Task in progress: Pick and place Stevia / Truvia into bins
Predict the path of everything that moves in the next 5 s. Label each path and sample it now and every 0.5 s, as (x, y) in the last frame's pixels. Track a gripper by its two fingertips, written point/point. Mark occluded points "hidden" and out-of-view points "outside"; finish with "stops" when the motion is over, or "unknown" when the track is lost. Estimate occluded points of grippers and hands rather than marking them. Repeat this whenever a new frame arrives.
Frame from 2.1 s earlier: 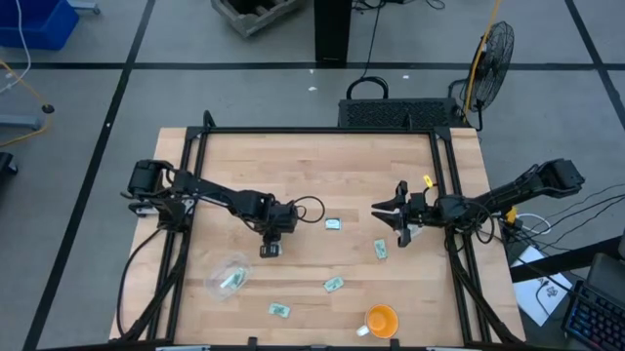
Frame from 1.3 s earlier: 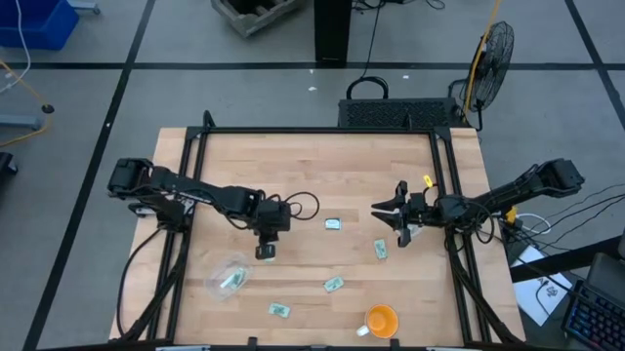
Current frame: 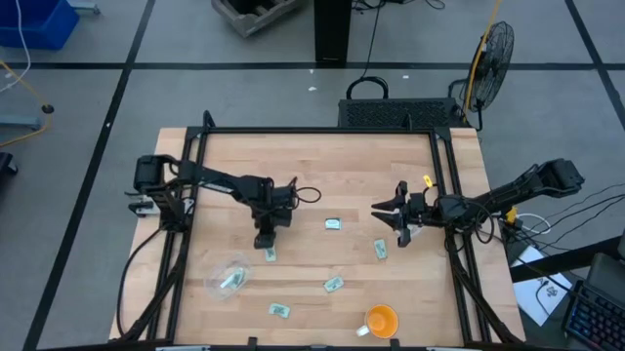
green sweetener packet: (270, 253) (270, 253) (270, 253) (270, 255) (270, 254) (270, 249) (254, 250) (230, 257) hidden hidden hidden
robot's left gripper: (272, 240)/(272, 246) (274, 244)/(273, 251) (274, 242)/(272, 249) (273, 246)/(271, 253) (272, 247)/(271, 253) (273, 246)/(273, 246) (263, 239)/(263, 239) (230, 252)/(230, 252) (228, 268)/(228, 268) (238, 265)/(238, 266) (247, 255)/(247, 258)

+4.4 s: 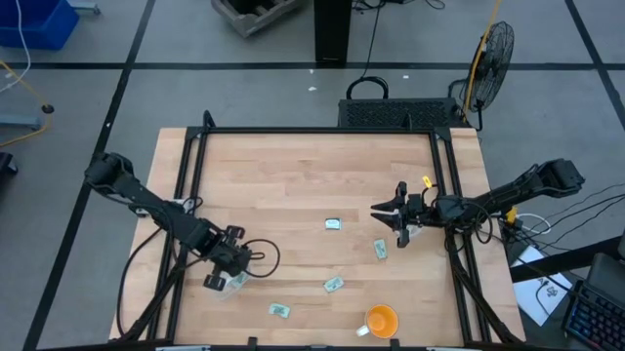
robot's left gripper: (236, 265)/(236, 266) (246, 256)/(246, 259) (266, 255)/(265, 260) (290, 222)/(290, 227) (295, 209)/(295, 215) stops
robot's right gripper: (371, 213)/(371, 207) (371, 213)/(371, 207) (370, 211)/(371, 205) (358, 212)/(359, 207) (342, 220)/(344, 215) (338, 219)/(340, 215) (334, 223)/(336, 218) (333, 222)/(334, 218) (334, 225)/(335, 221) (333, 221)/(333, 221) (331, 217)/(331, 217)

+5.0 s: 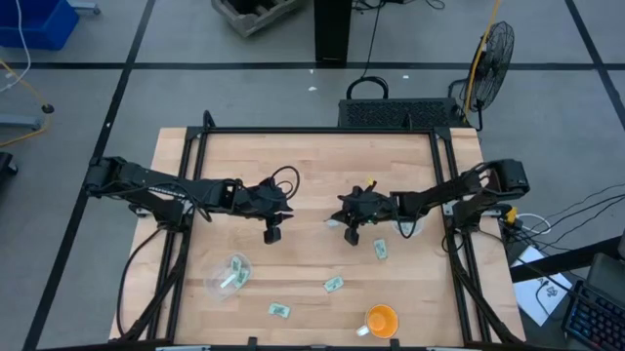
green sweetener packet with dark edge: (332, 222) (339, 218) (387, 214) (391, 218) (395, 222) (398, 225) hidden hidden hidden hidden hidden
robot's left gripper: (293, 210)/(294, 216) (293, 210)/(293, 216) (293, 210)/(293, 216) (293, 210)/(293, 216) (293, 210)/(293, 216) (293, 210)/(293, 216) (293, 210)/(293, 216) (292, 219)/(293, 224) (293, 224)/(293, 230) (295, 221)/(295, 227) (295, 218)/(296, 223)
robot's right gripper: (331, 217)/(331, 217) (336, 215)/(336, 215) (385, 208)/(385, 208) (401, 217)/(401, 217) (399, 221)/(400, 220) (396, 224)/(399, 219) (392, 227)/(394, 222) (372, 236)/(371, 230) (369, 247)/(368, 241) (372, 245)/(371, 239) (375, 246)/(375, 240)

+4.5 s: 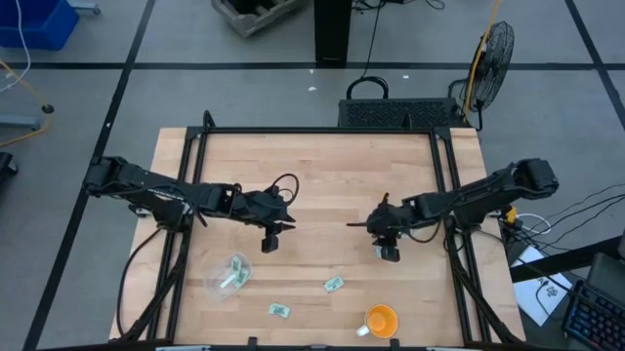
green sweetener packet: (380, 249) (380, 249) (380, 249) (380, 249) (380, 249) hidden hidden hidden hidden (343, 222) hidden
robot's right gripper: (372, 245)/(371, 239) (375, 246)/(375, 240) (375, 246)/(375, 240) (372, 249)/(370, 243) (375, 247)/(373, 240) (378, 246)/(377, 240) (382, 246)/(380, 240) (381, 245)/(380, 242) (376, 241)/(376, 241) (347, 217)/(347, 217) (344, 218)/(344, 218)

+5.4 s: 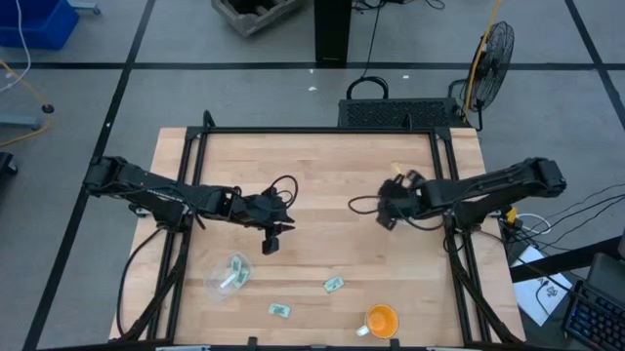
robot's left gripper: (295, 222)/(295, 228) (295, 222)/(295, 228) (294, 227)/(294, 233) (276, 284)/(274, 290) (275, 295)/(273, 300) (275, 299)/(274, 304) (275, 301)/(274, 306) (272, 306)/(270, 311) (269, 309)/(269, 310) (263, 294)/(263, 294) (233, 265)/(233, 266)
robot's right gripper: (385, 196)/(385, 196) (412, 203)/(413, 203) (401, 207)/(406, 202) (362, 208)/(364, 202) (354, 218)/(356, 211) (347, 209)/(349, 202) stops

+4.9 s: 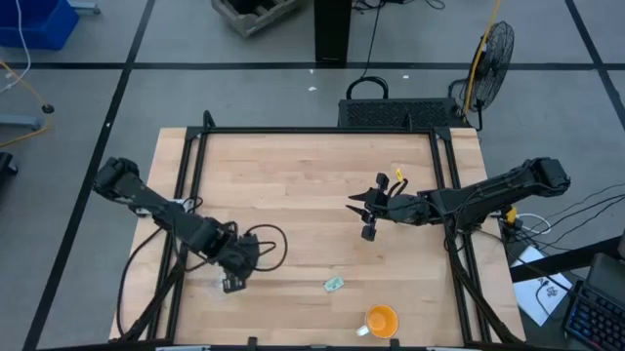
green sweetener packet: hidden (252, 256) hidden hidden hidden hidden hidden hidden (244, 274) hidden (237, 272)
robot's left gripper: (243, 263)/(243, 264) (224, 263)/(224, 263) (254, 245)/(257, 251) (257, 246)/(261, 254) (258, 250)/(259, 253) (266, 257)/(266, 257) (246, 260)/(246, 261) (231, 280)/(232, 282) (221, 271)/(225, 277) (247, 253)/(250, 259) (308, 256)/(308, 263)
robot's right gripper: (347, 204)/(349, 197) (347, 204)/(349, 198) (346, 204)/(348, 197) (346, 204)/(349, 197) (346, 204)/(349, 197) (346, 204)/(349, 197) (347, 204)/(349, 197) (349, 205)/(351, 199) (349, 205)/(351, 198) (347, 229)/(346, 222) (344, 225)/(344, 218)

